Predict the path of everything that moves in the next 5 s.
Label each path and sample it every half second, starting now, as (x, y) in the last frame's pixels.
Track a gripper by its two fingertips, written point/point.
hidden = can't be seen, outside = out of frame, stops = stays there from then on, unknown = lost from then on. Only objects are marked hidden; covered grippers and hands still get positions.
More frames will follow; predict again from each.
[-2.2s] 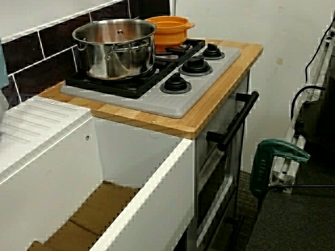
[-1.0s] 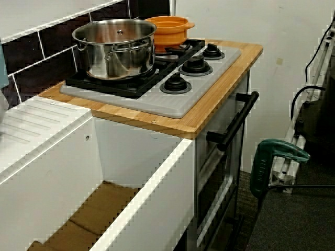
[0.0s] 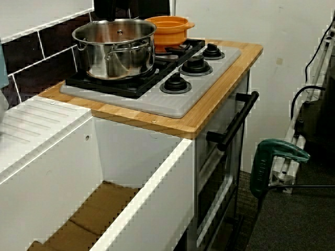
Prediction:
black robot gripper: (107, 20)/(123, 10) (104, 28)/(121, 18) (102, 36)/(118, 26) (104, 46)/(120, 35) (108, 55)/(124, 44) (107, 56)/(123, 45) (106, 58)/(122, 46) (104, 53)/(120, 41) (103, 50)/(118, 38) outside outside

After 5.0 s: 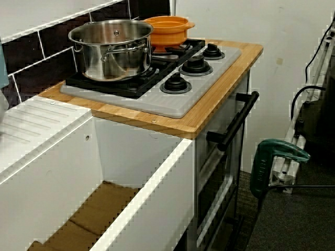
stainless steel pot: (111, 50) (111, 50) (111, 50) (111, 50) (111, 50) (111, 50) (107, 52) (101, 54) stops
orange casserole dish: (166, 31) (166, 31) (166, 31) (166, 31) (166, 31) (166, 31) (160, 23) (152, 12) hidden hidden hidden
black robot gripper: outside outside outside (155, 26)/(169, 16) (155, 32)/(167, 22) (154, 40)/(164, 29) (148, 30)/(156, 20) (140, 16)/(147, 8) outside outside outside

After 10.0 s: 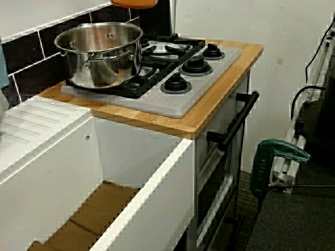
orange casserole dish: (134, 2) (146, 2) (156, 3) (160, 8) (164, 12) (164, 19) (165, 25) (166, 30) stops
black robot gripper: outside outside outside outside (148, 14)/(154, 7) (149, 20)/(156, 14) (150, 26)/(157, 19) (151, 31)/(157, 25) (146, 34)/(157, 26) (139, 34)/(155, 24) (132, 24)/(149, 15)

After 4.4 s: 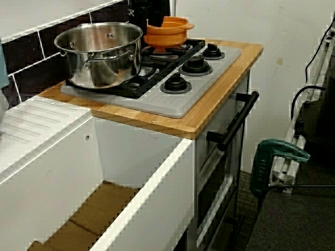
stainless steel pot: (100, 54) (100, 54) (100, 54) (100, 54) (100, 54) (100, 54) (100, 54) (101, 54) (103, 53) (105, 53) (109, 52)
black robot gripper: (140, 36)/(157, 26) (134, 26)/(150, 17) (127, 17)/(144, 8) (122, 12)/(139, 3) (119, 9)/(136, 1) (116, 18)/(133, 9) (114, 27)/(131, 18) (116, 32)/(133, 23) (121, 35)/(138, 26) (127, 38)/(143, 29) (132, 39)/(149, 31)

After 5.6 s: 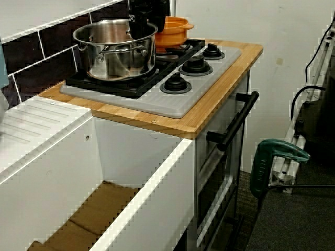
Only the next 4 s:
black robot gripper: (139, 39)/(157, 31) (137, 36)/(154, 27) (135, 32)/(151, 23) (125, 24)/(142, 15) (117, 19)/(135, 10) (113, 19)/(130, 10) (108, 20)/(126, 10) (106, 21)/(124, 11) (108, 27)/(125, 17)

